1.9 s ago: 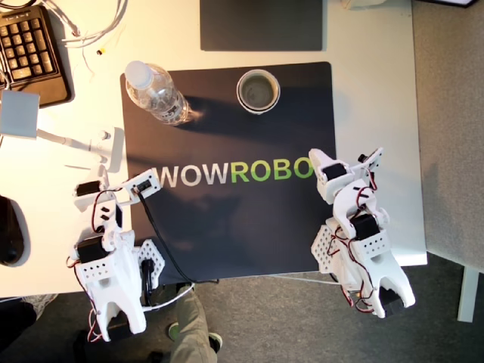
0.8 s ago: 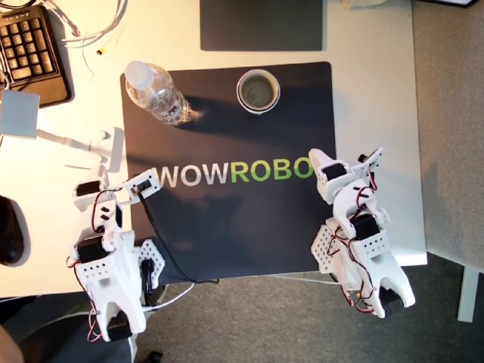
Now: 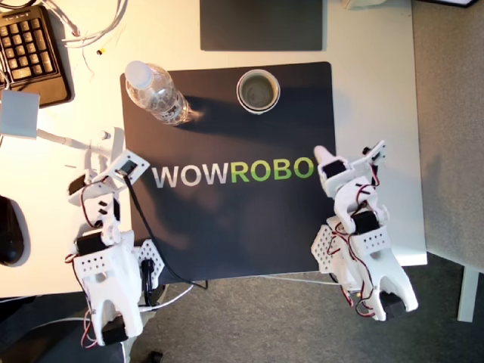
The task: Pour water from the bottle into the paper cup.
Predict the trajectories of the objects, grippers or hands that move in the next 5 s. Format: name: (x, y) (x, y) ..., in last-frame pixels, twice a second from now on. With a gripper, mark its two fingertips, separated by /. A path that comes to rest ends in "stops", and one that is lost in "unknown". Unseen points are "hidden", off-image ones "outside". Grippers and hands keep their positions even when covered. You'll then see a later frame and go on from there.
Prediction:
clear plastic bottle with white cap: (159, 94) (159, 94) (161, 92) (164, 89) (168, 86) (173, 72) (178, 50) (172, 42) (168, 51) (168, 59) (167, 62)
paper cup: (258, 92) (258, 92) (258, 92) (258, 92) (258, 92) (256, 90) (252, 87) (261, 94) (267, 113) (262, 128) (257, 129)
left gripper: (88, 149)/(94, 153) (139, 131)/(146, 132) (158, 113)/(172, 114) (154, 97)/(179, 97) (151, 81)/(186, 81) (154, 58)/(186, 66) (160, 30)/(181, 53) (169, 16)/(176, 44) (182, 30)/(177, 53) (189, 46)/(180, 65) (190, 49)/(180, 68)
right gripper: (316, 148)/(321, 147) (309, 137)/(314, 134) (294, 130)/(305, 122) (274, 125)/(295, 110) (255, 121)/(286, 98) (242, 114)/(278, 90) (235, 105)/(271, 86) (241, 106)/(278, 89) (248, 128)/(284, 107) (246, 146)/(279, 118) (242, 148)/(273, 116)

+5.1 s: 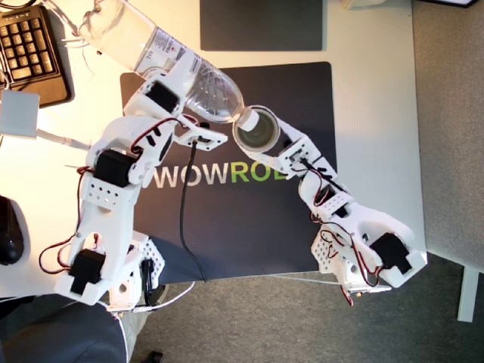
clear plastic bottle with white cap: (167, 63) (167, 64) (166, 63) (165, 64) (165, 64) (165, 64) (166, 66) (168, 68) (169, 70) stops
paper cup: (256, 129) (247, 139) (248, 133) (254, 120) (259, 120) (257, 132) (257, 132) (258, 132) (257, 132) (257, 134) (257, 136)
left gripper: (191, 50)/(180, 68) (191, 52)/(180, 70) (191, 51)/(179, 69) (191, 51)/(179, 70) (191, 51)/(179, 70) (191, 51)/(179, 70) (191, 54)/(180, 72) (193, 57)/(181, 74) (193, 58)/(181, 75) stops
right gripper: (241, 148)/(271, 115) (235, 160)/(262, 123) (233, 152)/(264, 119) (236, 136)/(271, 108) (242, 138)/(276, 109) (244, 152)/(274, 118) (244, 152)/(274, 118) (244, 152)/(275, 118) (243, 152)/(274, 118) (243, 154)/(274, 121) (243, 156)/(274, 124)

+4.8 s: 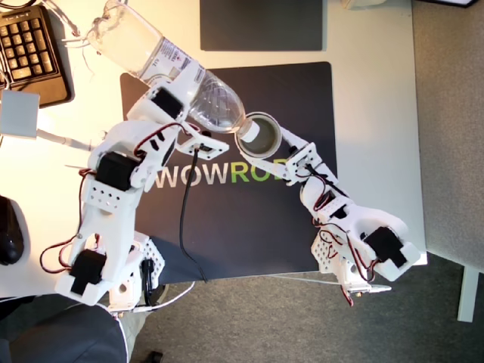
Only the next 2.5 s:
paper cup: (258, 135) (255, 138) (253, 141) (251, 143) (252, 141) (253, 138)
right gripper: (244, 155)/(275, 123) (241, 158)/(273, 126) (239, 160)/(270, 129) (237, 163)/(268, 131) (237, 160)/(269, 128) (237, 157)/(270, 126)

